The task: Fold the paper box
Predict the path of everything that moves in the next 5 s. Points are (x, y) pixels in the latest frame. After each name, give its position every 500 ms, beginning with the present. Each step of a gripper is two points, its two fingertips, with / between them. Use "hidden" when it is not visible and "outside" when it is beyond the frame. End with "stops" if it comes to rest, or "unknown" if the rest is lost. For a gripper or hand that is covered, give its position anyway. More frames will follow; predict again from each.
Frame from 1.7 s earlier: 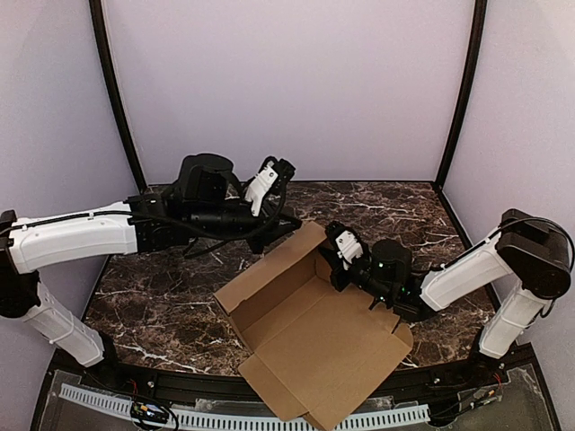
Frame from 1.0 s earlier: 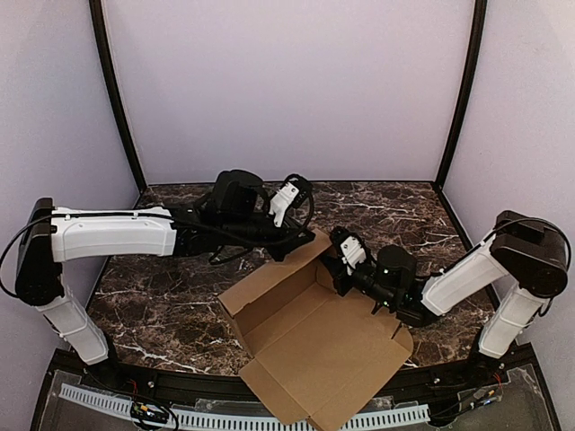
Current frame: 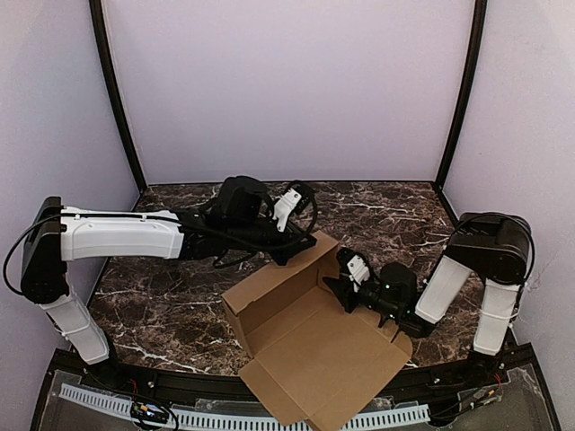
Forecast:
robot's left gripper: (314, 242)/(314, 242) (316, 243)/(316, 243) (327, 233)/(328, 234) (334, 235)/(334, 236) (337, 238)/(337, 239) (337, 238)/(337, 238) (337, 238)/(337, 238) (340, 242)/(340, 242) (338, 241)/(340, 242) (286, 215)/(310, 232) (254, 270)/(256, 271)
robot's right gripper: (324, 278)/(332, 270) (325, 272)/(326, 272) (327, 273)/(328, 272) (326, 278)/(335, 270) (325, 281)/(339, 269) (330, 274)/(334, 270) (326, 273)/(338, 264) (325, 249)/(333, 243) stops

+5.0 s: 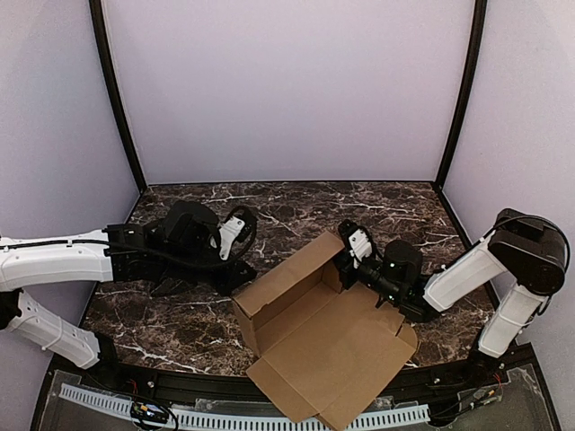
brown cardboard box: (323, 332) (323, 333) (323, 333) (323, 333) (323, 333) (324, 334) (329, 336) (336, 334) (344, 331) (348, 333) (349, 333)
robot's left gripper: (254, 273)/(255, 274) (241, 264)/(242, 265) (209, 281)/(209, 281) (235, 325)/(235, 325) (243, 327)/(243, 327) (244, 332)/(244, 331) (247, 328)/(247, 328) (257, 324)/(258, 324) (266, 324)/(266, 324) (272, 314)/(272, 314) (255, 306)/(259, 307)
robot's right gripper: (325, 248)/(330, 244) (320, 261)/(338, 244) (329, 260)/(347, 235) (288, 254)/(292, 246) (257, 280)/(257, 279) (246, 307)/(246, 307) (242, 312)/(242, 312) (243, 308)/(243, 308) (248, 309)/(248, 309) (265, 304)/(268, 298) (304, 276)/(324, 246)

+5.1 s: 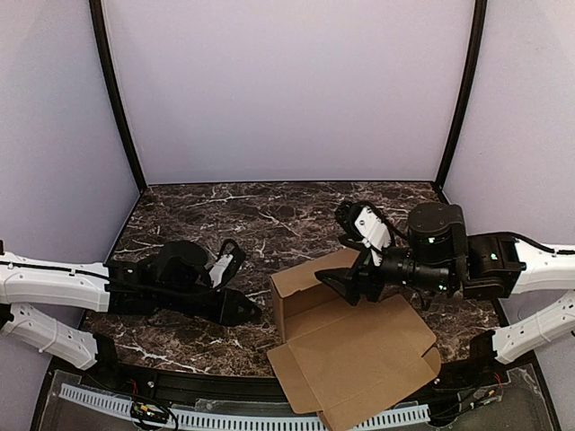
brown cardboard box: (349, 333) (349, 333) (349, 333) (349, 332) (344, 321) (335, 298) (318, 286) (306, 287) (326, 287) (336, 286) (296, 281)
robot's left gripper: (251, 311)/(261, 313) (260, 328)/(278, 337) (265, 294)/(286, 307) (285, 247)/(286, 248) (301, 259)/(301, 259) (271, 247)/(271, 247) (249, 287)/(249, 287) (256, 306)/(256, 306) (273, 325)/(273, 325) (283, 340)/(283, 340) (284, 338)/(284, 338)
robot's right gripper: (317, 273)/(340, 239) (361, 254)/(390, 234) (384, 282)/(413, 272) (380, 287)/(392, 283) (362, 251)/(362, 251) (317, 223)/(317, 222) (284, 198)/(284, 198) (345, 177)/(345, 177) (383, 277)/(384, 277) (364, 307)/(364, 307) (326, 272)/(327, 272)

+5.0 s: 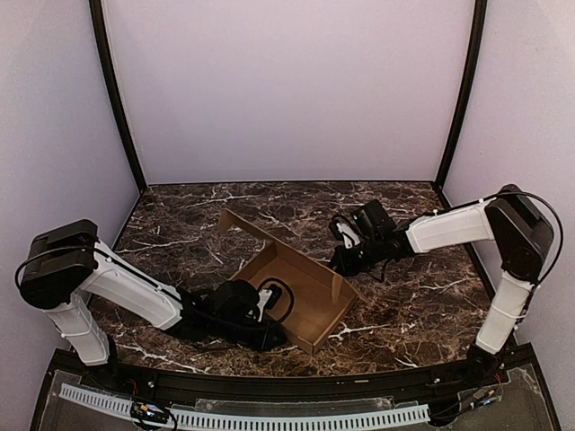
brown cardboard box: (296, 281) (296, 255) (295, 251) (295, 251) (295, 251) (295, 251) (295, 251) (294, 256) stops
robot's left gripper: (284, 338)/(284, 338) (317, 310)/(318, 310) (338, 303)/(338, 303) (274, 304)/(292, 312) (191, 267)/(213, 273) (190, 248)/(191, 248) (214, 214)/(214, 214) (226, 220)/(226, 219) (222, 233)/(227, 231) (201, 242)/(211, 240) (200, 251)/(209, 251)
robot's right gripper: (326, 272)/(327, 272) (337, 228)/(337, 228) (381, 201)/(383, 201) (391, 214)/(403, 213) (393, 224)/(402, 222) (389, 220)/(389, 220) (374, 220)/(374, 220) (359, 225)/(359, 225) (362, 225)/(365, 225) (374, 228)/(382, 227) (374, 240)/(379, 236)

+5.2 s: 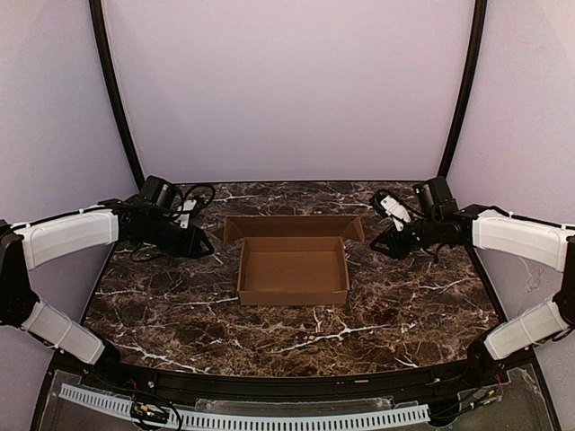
brown cardboard box: (293, 259) (293, 259) (293, 259) (294, 256) (292, 250) (287, 248) (288, 255) (288, 258) (287, 250) (285, 242) (279, 241)
robot's left gripper: (202, 250)/(213, 251) (200, 243)/(215, 250) (205, 233)/(220, 241) (216, 237)/(225, 242) (221, 233)/(226, 236) (197, 221)/(213, 228) (186, 212)/(206, 225) (204, 221)/(216, 232) (215, 227)/(215, 227) (219, 216)/(219, 216) (221, 213)/(221, 213)
robot's right gripper: (371, 246)/(378, 240) (370, 245)/(377, 232) (364, 239)/(370, 226) (359, 233)/(363, 226) (356, 227)/(358, 225) (356, 222)/(357, 222) (358, 225)/(358, 224) (358, 226)/(358, 226) (355, 220)/(355, 220) (347, 204)/(347, 204) (336, 208)/(336, 208)

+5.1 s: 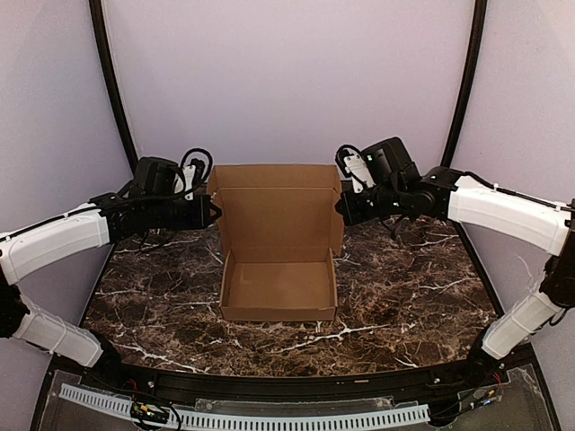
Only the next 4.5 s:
brown cardboard box: (278, 242) (279, 241) (280, 240) (280, 240) (280, 246) (280, 255) (275, 261) (270, 267) (267, 270) (267, 270)
robot's left gripper: (221, 213)/(221, 213) (222, 215)/(222, 215) (223, 214)/(224, 214) (227, 217)/(227, 217) (227, 226)/(227, 226) (228, 244)/(228, 244) (232, 275)/(237, 276) (233, 294)/(252, 302) (230, 304)/(248, 313) (190, 298)/(198, 303)
robot's right gripper: (336, 208)/(337, 208) (335, 207)/(335, 207) (333, 211)/(334, 211) (331, 206)/(332, 206) (330, 216)/(330, 216) (333, 233)/(334, 233) (337, 260)/(338, 260) (326, 285)/(340, 283) (337, 292)/(355, 290) (351, 249)/(366, 244)

